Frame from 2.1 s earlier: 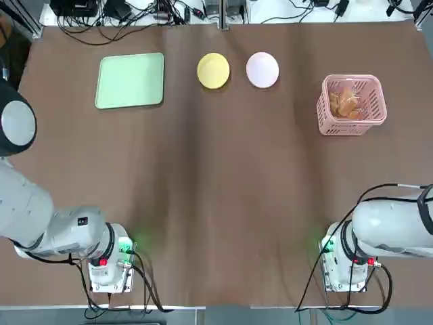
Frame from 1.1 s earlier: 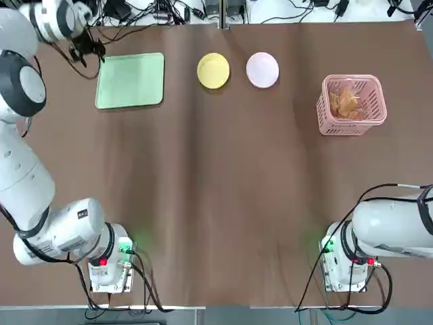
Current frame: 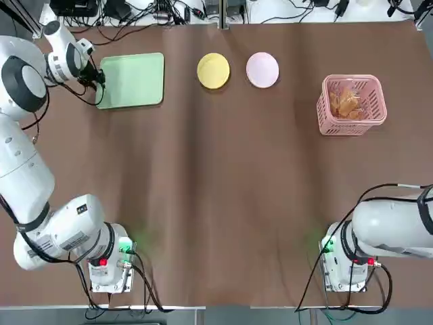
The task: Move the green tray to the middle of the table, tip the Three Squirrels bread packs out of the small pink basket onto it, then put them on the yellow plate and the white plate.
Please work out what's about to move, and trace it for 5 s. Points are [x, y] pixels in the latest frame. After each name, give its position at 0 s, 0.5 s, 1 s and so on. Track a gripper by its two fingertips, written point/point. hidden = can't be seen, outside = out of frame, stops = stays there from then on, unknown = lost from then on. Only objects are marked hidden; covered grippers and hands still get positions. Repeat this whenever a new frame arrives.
green tray: [130, 81] [130, 80] [135, 91] [143, 110] [152, 126] [170, 132] [202, 134] [227, 138] [234, 137] stops
left gripper: [97, 89]/[104, 84] [98, 88]/[102, 84] [103, 98]/[106, 95] [110, 116]/[113, 112] [118, 129]/[121, 125] [136, 131]/[138, 127] [167, 136]/[170, 132] [192, 142]/[196, 137] [194, 140]/[201, 135] [153, 83]/[172, 79] [131, 50]/[152, 47]
right gripper: outside outside outside outside outside [385, 17]/[411, 20] [379, 23]/[405, 25] [355, 47]/[377, 47] [334, 74]/[354, 74] [324, 95]/[343, 95] [321, 105]/[338, 104]

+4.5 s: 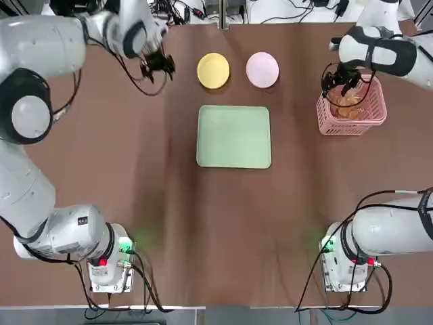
pink basket: [352, 105] [352, 105] [352, 105] [352, 105] [352, 105] [352, 105] [352, 105] [353, 105] [349, 95] [342, 79] [307, 83]
wrapped bread pack: [348, 106] [348, 106] [348, 106] [348, 106] [348, 106] [348, 106] [348, 106] [348, 106] [347, 94] [344, 74] [315, 78]
left gripper: [153, 83]/[172, 79] [131, 50]/[152, 47] outside outside outside outside outside outside outside outside outside
right gripper: [324, 95]/[343, 95] [321, 105]/[338, 104] [319, 108]/[334, 106] [318, 107]/[332, 105] [316, 104]/[331, 102] [315, 109]/[331, 106] [317, 110]/[331, 107] [321, 109]/[328, 107] [322, 97]/[326, 95] [321, 77]/[325, 76] [295, 70]/[298, 69]

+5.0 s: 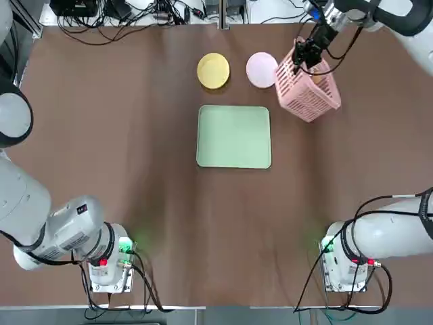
pink basket: [307, 83] [267, 85] [245, 93] [229, 98] [217, 100] [206, 103] [199, 106] [197, 113] [195, 113] [196, 114] [200, 116]
wrapped bread pack: [315, 78] [276, 81] [254, 92] hidden hidden hidden hidden hidden [212, 128] [224, 137] [224, 137]
right gripper: [295, 70]/[298, 69] [257, 70]/[260, 70] [237, 77]/[240, 78] [224, 80]/[226, 82] [214, 83]/[215, 86] [204, 89]/[206, 92] [199, 91]/[200, 94] [198, 99]/[200, 101] [197, 100]/[198, 102] [200, 100]/[202, 103] [205, 102]/[206, 104]

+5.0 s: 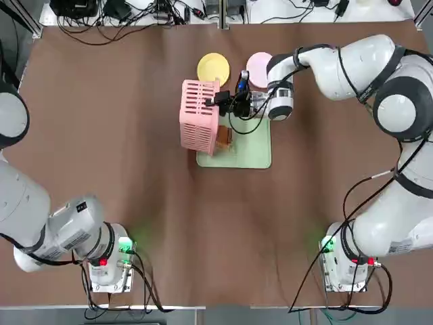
pink basket: [200, 116] [207, 115] [214, 114] [218, 114] [222, 114] [221, 114] [220, 114] [217, 114] [213, 113] [209, 113] [206, 109]
wrapped bread pack: [224, 137] [225, 138] [226, 138] [229, 138] [233, 137] [234, 136] [236, 135] stops
right gripper: [205, 102]/[206, 104] [217, 102]/[218, 104] [227, 102]/[228, 105] [232, 104]/[234, 107] [238, 105]/[239, 108] [236, 104]/[237, 107] [234, 103]/[235, 106] [231, 103]/[232, 105] [227, 102]/[229, 105] [224, 101]/[225, 104] [222, 96]/[223, 98]

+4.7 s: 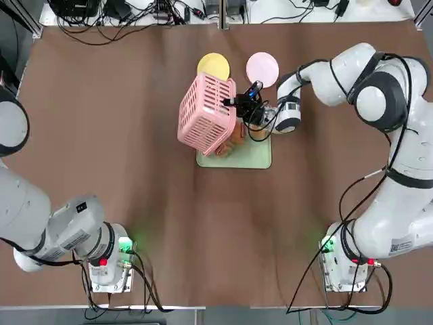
pink basket: [207, 113] [205, 106] [204, 98] [211, 90] [231, 81] [252, 72] [288, 78] [323, 86] [338, 91] [337, 101] [338, 107]
left gripper: outside outside outside outside outside [132, 81]/[151, 82] [158, 97]/[177, 96] [185, 114]/[204, 111] [188, 117]/[207, 112] [194, 120]/[214, 115] [199, 121]/[218, 117]
right gripper: [223, 101]/[224, 104] [221, 92]/[223, 95] [220, 83]/[221, 86] [225, 74]/[227, 76] [241, 63]/[243, 66] [257, 53]/[259, 56] [287, 62]/[289, 64] [314, 75]/[318, 76] [319, 82]/[323, 81] [316, 100]/[319, 99] [313, 108]/[317, 107]

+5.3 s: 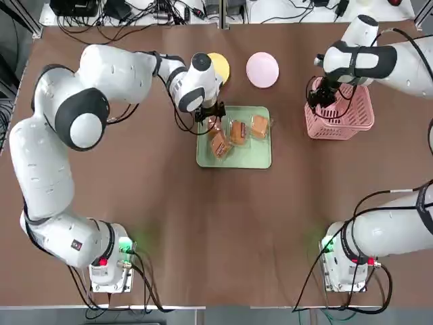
wrapped bread pack: [214, 125] [214, 125] [213, 123] [211, 120] [209, 117] [208, 116] [209, 117] [210, 118] hidden hidden hidden
left gripper: [202, 125]/[221, 121] [203, 123]/[222, 118] [205, 120]/[223, 116] [203, 117]/[220, 113] [202, 114]/[216, 111] [200, 112]/[215, 110] [202, 116]/[220, 114] [210, 132]/[230, 130] [212, 144]/[232, 142] [207, 144]/[226, 142] [204, 144]/[222, 142]
right gripper: [312, 110]/[316, 108] [310, 107]/[320, 107] [317, 90]/[335, 92] [341, 62]/[362, 64] [364, 33]/[389, 36] [378, 16]/[405, 18] stops

